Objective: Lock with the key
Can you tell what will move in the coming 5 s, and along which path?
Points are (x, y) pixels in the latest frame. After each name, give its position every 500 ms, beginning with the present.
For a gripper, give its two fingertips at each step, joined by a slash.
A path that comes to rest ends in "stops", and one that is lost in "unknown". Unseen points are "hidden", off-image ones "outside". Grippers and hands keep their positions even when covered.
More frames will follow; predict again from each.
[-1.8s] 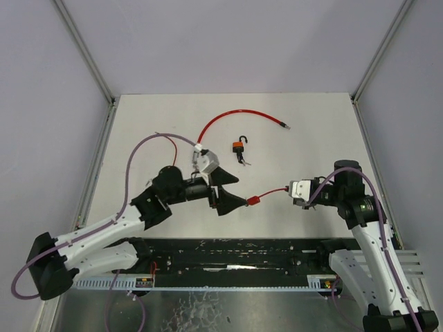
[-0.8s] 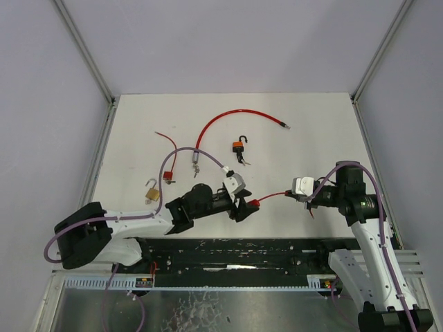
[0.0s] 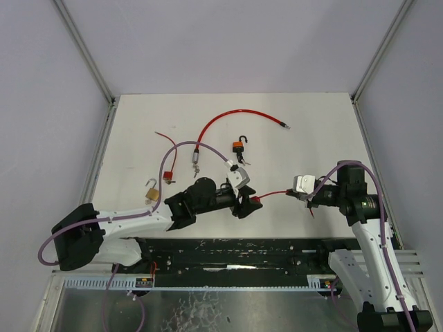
red cable padlock with keys: (255, 201) (255, 201) (257, 203) (253, 189) (250, 187) (250, 186) (249, 187) (257, 194) (265, 200) (260, 188) (256, 179)
robot's left gripper: (258, 195)/(264, 206) (258, 203)/(261, 209) (262, 208)/(263, 210) (259, 191)/(260, 193) (254, 189)/(256, 191) (254, 188)/(255, 191) (253, 189)/(254, 191) (262, 201)/(263, 203) (272, 202)/(272, 205) (267, 188)/(267, 190) (261, 177)/(263, 178)
robot's right gripper: (287, 192)/(287, 192) (287, 192)/(287, 192) (286, 191)/(286, 191) (288, 182)/(290, 177) (291, 182)/(294, 174) (293, 188)/(296, 181) (296, 184)/(296, 184) (286, 183)/(286, 183) (282, 184)/(282, 184) (284, 176)/(287, 171) (291, 183)/(303, 156)

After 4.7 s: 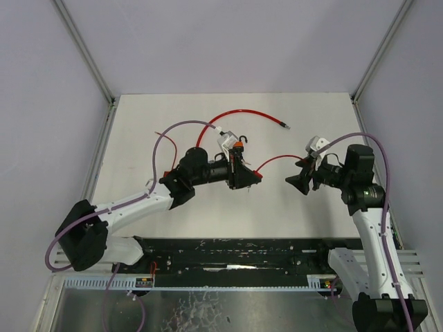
red cable padlock with keys: (255, 176) (256, 181) (258, 186) (267, 192) (271, 195) (270, 193) (267, 188) (266, 184) (266, 189) (265, 190) (263, 188)
robot's left gripper: (261, 178)/(262, 179) (263, 182)/(264, 183) (264, 189)/(265, 189) (274, 195)/(275, 196) (275, 199)/(277, 199) (274, 198)/(277, 201) (248, 180)/(253, 200) (245, 166)/(249, 197) (265, 162)/(263, 181) (271, 182)/(267, 198) (271, 180)/(268, 195)
robot's right gripper: (286, 179)/(295, 164) (293, 190)/(299, 160) (289, 192)/(292, 164) (280, 194)/(278, 174) (279, 189)/(277, 180) (278, 187)/(278, 187) (277, 186)/(277, 186) (274, 185)/(274, 185) (273, 192)/(273, 192) (271, 195)/(271, 195) (266, 192)/(266, 192)

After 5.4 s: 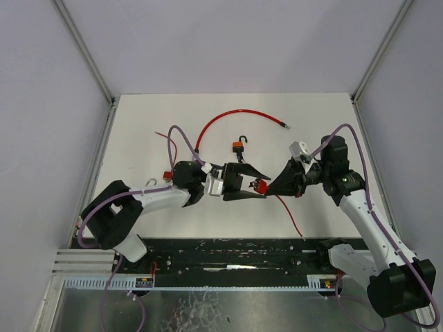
red cable padlock with keys: (261, 186) (261, 186) (261, 186) (260, 187) (261, 187) (262, 181) (259, 165) (260, 160) (262, 157) stops
robot's left gripper: (271, 181)/(268, 196) (271, 177)/(267, 194) (269, 178)/(264, 193) (269, 178)/(263, 195) (268, 182)/(264, 192) (268, 180)/(266, 189) (260, 148)/(262, 153) (262, 152)/(266, 151) (264, 157)/(268, 155) (265, 158)/(268, 156) (264, 158)/(272, 155)
robot's right gripper: (264, 193)/(264, 193) (264, 193)/(264, 193) (265, 195)/(265, 195) (265, 195)/(265, 195) (265, 194)/(265, 194) (266, 195)/(265, 186) (274, 186)/(276, 167) (266, 168)/(272, 149) (261, 164)/(267, 150) (261, 163)/(265, 153) (261, 162)/(263, 157)

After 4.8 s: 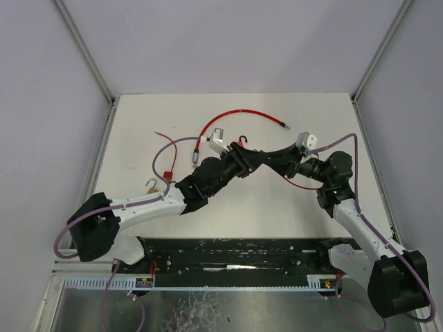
red cable padlock with keys: (261, 156) (267, 158) (271, 164) (270, 170) (267, 175) (266, 176) (266, 177) (266, 178) (264, 174) (263, 171) (264, 169)
robot's left gripper: (265, 158)/(269, 156) (259, 156)/(271, 155) (243, 143)/(252, 167) (258, 162)/(260, 187) (261, 169)/(263, 180) (264, 173)/(264, 179) (265, 175)/(265, 179) (264, 175)/(265, 179) (262, 171)/(262, 175) (261, 169)/(261, 172) (260, 165)/(261, 173)
robot's right gripper: (262, 160)/(264, 156) (266, 161)/(268, 157) (273, 166)/(273, 161) (272, 174)/(272, 169) (269, 179)/(268, 174) (268, 181)/(267, 176) (267, 180)/(266, 175) (267, 185)/(266, 170) (265, 186)/(265, 170) (260, 179)/(261, 176) (261, 179)/(261, 178)

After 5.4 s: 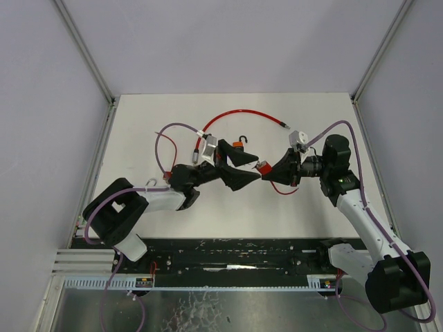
red cable padlock with keys: (264, 167) (265, 166) (264, 166) (263, 165) (262, 164) (255, 160) (245, 153) (248, 143) (256, 142) (266, 147) (271, 150)
robot's left gripper: (259, 157)/(261, 172) (267, 162)/(268, 171) (268, 162)/(269, 168) (269, 162)/(270, 166) (269, 163)/(269, 166) (256, 155)/(257, 158) (247, 148)/(248, 151) (248, 139)/(249, 142) (259, 139)/(261, 142) (272, 145)/(274, 148) (273, 145)/(274, 148)
robot's right gripper: (262, 177)/(262, 176) (262, 176)/(262, 175) (262, 176)/(262, 175) (262, 176)/(262, 176) (262, 179)/(262, 175) (266, 184)/(266, 168) (269, 173)/(273, 158) (278, 151)/(286, 152) (282, 149)/(286, 157) (282, 149)/(283, 157) (285, 148)/(285, 148)

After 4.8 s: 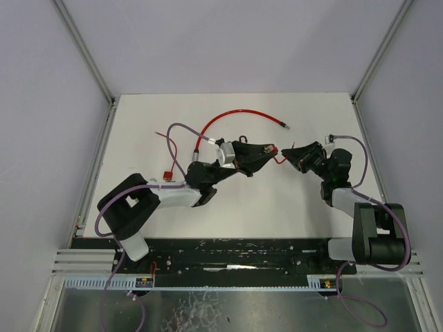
red cable padlock with keys: (271, 150) (268, 147) (263, 141) (257, 145) (250, 155) (253, 166) (261, 172) (264, 172) (265, 170) stops
robot's left gripper: (274, 145)/(275, 149) (260, 135)/(261, 137) (266, 133)/(266, 134) (264, 138)/(264, 139) (251, 149)/(251, 153) (261, 166)/(262, 170) (267, 174)/(267, 178) (269, 170)/(269, 173) (269, 159)/(269, 174) (259, 160)/(260, 176) (264, 167)/(265, 182)
robot's right gripper: (283, 150)/(283, 152) (285, 146)/(285, 146) (272, 158)/(272, 158) (269, 162)/(269, 162) (269, 174)/(276, 159) (272, 189)/(273, 163) (260, 189)/(261, 172) (256, 182)/(256, 182) (259, 180)/(259, 180) stops

